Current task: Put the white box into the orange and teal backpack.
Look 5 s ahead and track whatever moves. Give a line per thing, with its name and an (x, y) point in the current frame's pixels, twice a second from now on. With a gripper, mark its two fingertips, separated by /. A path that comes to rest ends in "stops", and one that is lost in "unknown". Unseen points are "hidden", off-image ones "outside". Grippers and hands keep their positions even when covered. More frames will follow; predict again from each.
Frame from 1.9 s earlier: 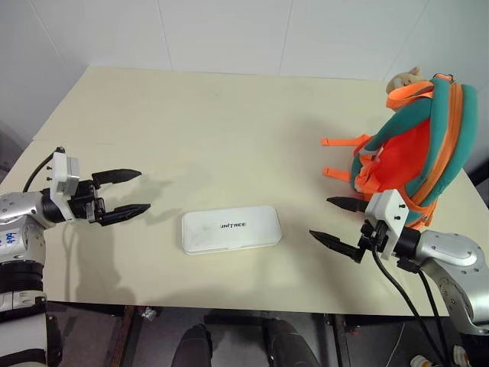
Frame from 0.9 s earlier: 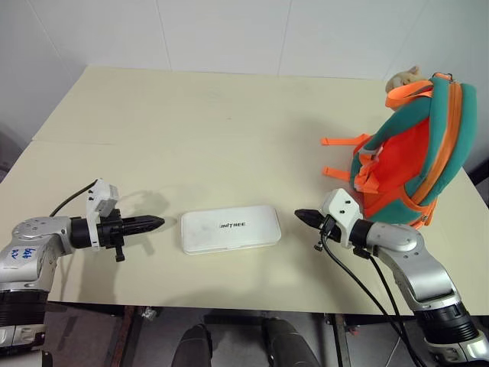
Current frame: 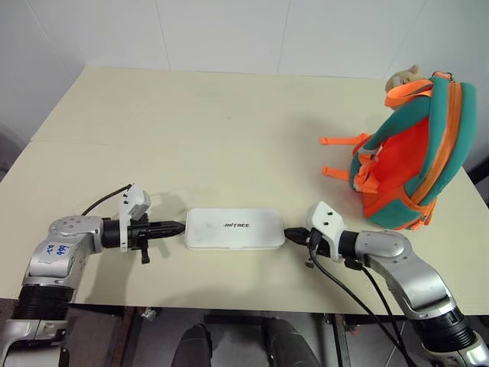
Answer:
white box: (235, 229) (235, 228) (235, 228) (235, 228) (235, 228) (234, 227) (233, 225) (235, 224) (233, 207) (229, 188) (224, 179)
orange and teal backpack: (416, 154) (416, 154) (416, 154) (416, 154) (416, 154) (416, 154) (416, 154) (416, 154) (414, 153) (412, 151) (407, 148)
beige plush keychain: (407, 85) (407, 85) (407, 85) (407, 85) (407, 85) (407, 85) (407, 85) (407, 85) (404, 84) (401, 82) (395, 81)
left gripper: (184, 226)/(186, 228) (177, 218)/(182, 222) (167, 209)/(177, 217) (160, 206)/(173, 214) (174, 215)/(184, 216) (187, 224)/(197, 218) (192, 225)/(203, 218) (195, 223)/(205, 217) (193, 211)/(202, 204) (189, 199)/(197, 190) (185, 193)/(192, 183)
right gripper: (284, 231)/(283, 232) (291, 224)/(287, 234) (299, 214)/(290, 234) (303, 206)/(290, 236) (298, 204)/(286, 234) (293, 201)/(283, 231) (293, 200)/(282, 231) (293, 200)/(284, 230) (319, 177)/(300, 198) (359, 147)/(329, 157) (381, 125)/(349, 129)

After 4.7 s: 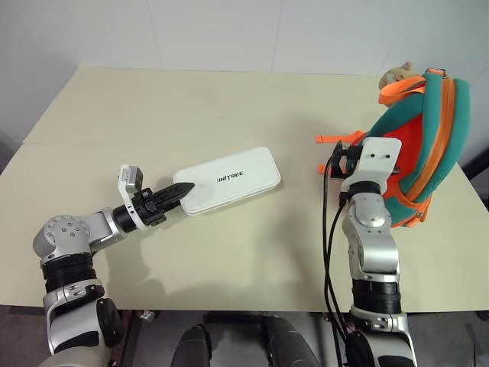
white box: (227, 180) (220, 177) (207, 172) (184, 157) (170, 150) (159, 141) (149, 131) (131, 125) (167, 148) (216, 164) (279, 165)
orange and teal backpack: (411, 151) (406, 148) (397, 144) (356, 136) (307, 158) (294, 186) (294, 190) (292, 188) (292, 187) (294, 184) (295, 183)
beige plush keychain: (400, 82) (393, 80) (375, 81) (300, 92) (238, 141) (228, 194) (234, 200) (234, 197) (232, 196) (228, 188) (228, 184)
left gripper: (188, 194)/(195, 184) (182, 192)/(188, 182) (172, 188)/(178, 178) (153, 172)/(158, 163) (140, 164)/(143, 154) (124, 157)/(128, 148) (103, 153)/(106, 143) (70, 154)/(73, 144) (106, 156)/(116, 159) (157, 153)/(165, 169) (236, 152)/(235, 168)
right gripper: (374, 135)/(340, 140) (383, 122)/(353, 126) (371, 115)/(349, 116) (287, 115)/(282, 115) (253, 173)/(248, 174) (269, 235)/(265, 240) (277, 242)/(273, 247) (275, 236)/(270, 240) (274, 235)/(270, 239) (272, 233)/(268, 236) (268, 230)/(263, 233)

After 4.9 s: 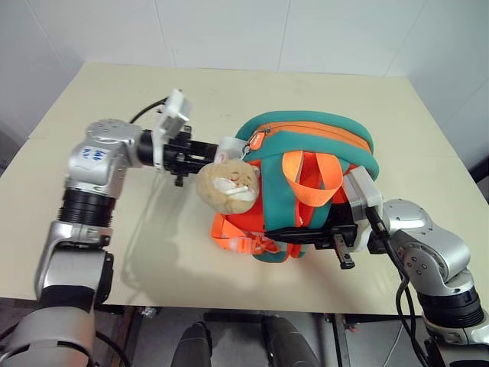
beige plush keychain: (228, 185) (227, 182) (230, 183) (231, 181) (231, 181) (231, 182) (232, 181) (221, 173) (193, 163) (184, 191) (189, 201)
left gripper: (231, 152)/(231, 167) (256, 152)/(249, 169) (228, 133)/(228, 164) (219, 118)/(230, 146) (191, 118)/(201, 150) (209, 155)/(219, 188) (228, 163)/(236, 188) (211, 157)/(217, 172) (184, 144)/(189, 160) (175, 173)/(181, 188) (183, 186)/(187, 200)
right gripper: (268, 231)/(264, 234) (267, 227)/(263, 230) (266, 226)/(261, 229) (265, 225)/(261, 228) (265, 225)/(261, 228) (265, 226)/(261, 229) (265, 226)/(261, 229) (267, 222)/(262, 225) (271, 217)/(267, 219) stops

